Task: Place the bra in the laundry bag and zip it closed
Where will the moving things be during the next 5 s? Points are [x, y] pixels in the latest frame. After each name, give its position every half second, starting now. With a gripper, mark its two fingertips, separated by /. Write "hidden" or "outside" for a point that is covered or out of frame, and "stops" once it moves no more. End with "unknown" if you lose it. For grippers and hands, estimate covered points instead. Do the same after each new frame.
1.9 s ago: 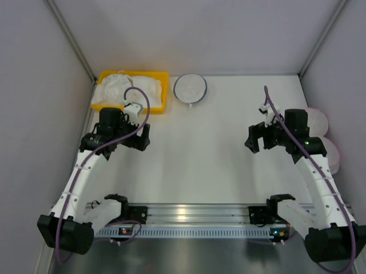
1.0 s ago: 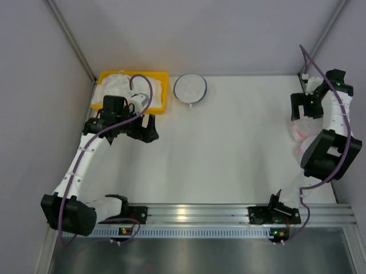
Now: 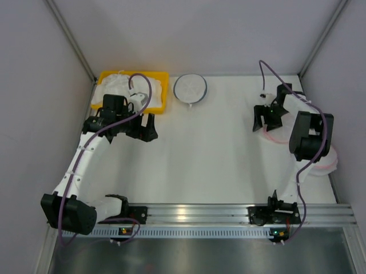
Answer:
pink-trimmed mesh laundry bag: [283, 128] [250, 122] [239, 125] [228, 148] [221, 159] [214, 158] [213, 159] [213, 155] [212, 156] [210, 153] [208, 151]
robot's left gripper: [141, 130]/[157, 136] [141, 127]/[158, 133] [142, 129]/[158, 134] [143, 129]/[158, 135] [164, 151]/[172, 151] [190, 161]/[194, 161] [196, 160]/[198, 159] [197, 156]/[197, 156] [196, 158]/[196, 158] [195, 157]/[195, 157] [193, 159]/[193, 159]
robot's right gripper: [254, 131]/[266, 131] [231, 101]/[241, 100] [242, 109]/[251, 109] [232, 140]/[239, 142] [230, 148]/[232, 149] [226, 157]/[226, 157] [223, 156]/[223, 156] [229, 145]/[237, 138] [208, 169]/[214, 150] [205, 172]/[207, 156] [200, 150]/[200, 150]

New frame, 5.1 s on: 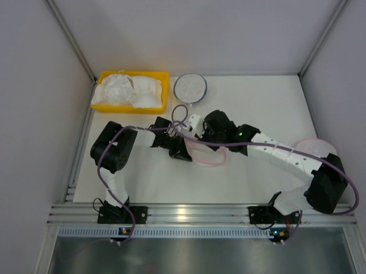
pink-trimmed mesh laundry bag: [207, 151] [214, 149] [221, 148] [217, 154] [217, 155] [216, 146] [216, 141] [224, 135] [229, 130] stops
robot's left gripper: [192, 160]/[192, 160] [185, 146]/[188, 146] [192, 145]/[196, 146] [189, 146]/[194, 147] [184, 152]/[187, 153] [181, 126]/[181, 126] [185, 130]/[185, 130] [188, 124]/[188, 124] [195, 113]/[199, 113] [143, 72]/[159, 72] [127, 86]/[139, 90]
robot's right gripper: [206, 141]/[206, 141] [229, 133]/[229, 133] [246, 138]/[246, 138] [247, 144]/[247, 144] [246, 147]/[246, 147] [245, 134]/[245, 134] [243, 134]/[243, 134] [253, 127]/[253, 127] [257, 122]/[259, 123] [259, 111]/[271, 111] [243, 112]/[255, 106]

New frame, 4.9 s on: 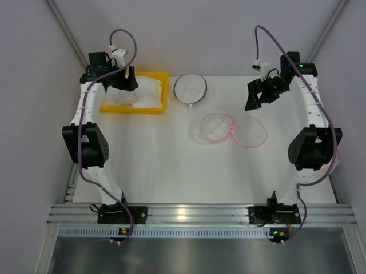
white bra: [146, 92] [146, 92] [146, 92] [143, 88] [143, 79] [143, 94] [161, 139] [179, 138] [202, 140] [209, 148] [185, 145]
robot's left gripper: [125, 82]/[137, 86] [133, 99]/[143, 103] [140, 104]/[140, 104] [138, 83]/[138, 83] [133, 58]/[133, 58] [128, 62]/[128, 62] [152, 122]/[152, 122] [173, 121]/[173, 121] [198, 118]/[198, 118] [207, 121]/[207, 121] [172, 121]/[172, 121]
robot's right gripper: [246, 110]/[258, 103] [235, 121]/[246, 115] [235, 121]/[247, 115] [236, 119]/[247, 112] [236, 111]/[248, 103] [234, 109]/[246, 100] [233, 113]/[245, 103] [232, 113]/[244, 103] [234, 113]/[246, 103] [233, 115]/[246, 106] [231, 118]/[243, 110]

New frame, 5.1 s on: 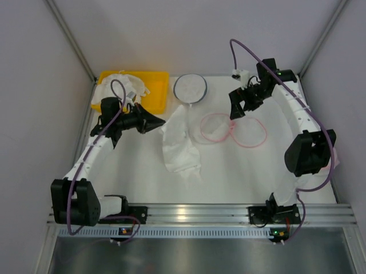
white bra: [180, 143] [172, 152] [170, 151] [170, 151] [170, 151] [169, 152] [169, 152] [168, 153] [168, 152] stops
robot's left gripper: [166, 122]/[166, 122] [133, 140]/[133, 138] [120, 136]/[131, 132] [140, 141]/[150, 141] [136, 134]/[147, 132] [127, 130]/[138, 127] [128, 132]/[138, 129] [131, 143]/[138, 137] [133, 148]/[139, 143] [137, 146]/[140, 143] [141, 143]/[141, 143]
robot's right gripper: [230, 119]/[243, 111] [216, 143]/[220, 138] [205, 159]/[209, 154] [213, 165]/[220, 157] [213, 166]/[215, 162] [222, 168]/[222, 168] [192, 149]/[192, 149] [172, 156]/[172, 156] [169, 154]/[170, 147] [187, 141]/[192, 133] [202, 142]/[207, 136]

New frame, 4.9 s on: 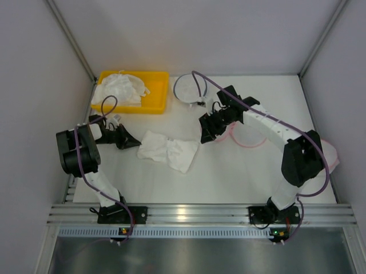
white bra: [168, 151] [160, 146] [170, 147] [169, 147] [166, 144] [166, 144] [172, 147] [181, 150] [172, 148] [164, 146] [163, 148]
robot's left gripper: [141, 143]/[141, 143] [130, 128]/[130, 128] [147, 131]/[147, 131] [145, 130]/[145, 130] [142, 130]/[142, 130] [144, 129]/[144, 129] [149, 132]/[149, 132] [160, 131]/[160, 131] [143, 129]/[143, 129] [143, 129]/[143, 129] [159, 132]/[159, 132]
robot's right gripper: [202, 142]/[207, 136] [202, 143]/[208, 137] [204, 144]/[209, 138] [184, 134]/[184, 134] [169, 148]/[169, 148] [162, 143]/[163, 143] [189, 122]/[191, 120] [196, 133]/[197, 132] [179, 144]/[180, 143] [165, 141]/[166, 141] [165, 146]/[166, 146]

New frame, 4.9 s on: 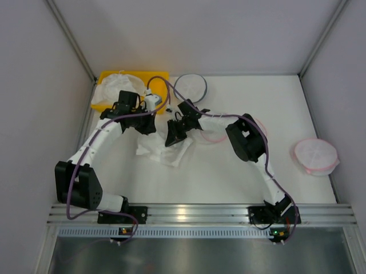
white bra: [164, 148] [162, 147] [161, 147] [167, 147] [173, 148] [175, 150] [175, 147] [168, 147] [161, 145] [163, 144] [165, 142]
robot's left gripper: [156, 131]/[156, 131] [162, 138]/[164, 138] [132, 139]/[137, 137] [141, 139]/[141, 139] [168, 148]/[168, 148] [177, 155]/[177, 155] [178, 150]/[178, 150] [169, 154]/[169, 154] [164, 151]/[164, 151] [163, 149]/[163, 149] [165, 143]/[166, 143]
robot's right gripper: [165, 146]/[166, 146] [166, 146]/[166, 146] [166, 146]/[166, 146] [166, 146]/[166, 146] [167, 146]/[167, 146] [169, 145]/[169, 145] [178, 136]/[179, 136] [182, 120]/[184, 119] [178, 133]/[183, 133] [172, 138]/[174, 138] [173, 138]/[173, 138]

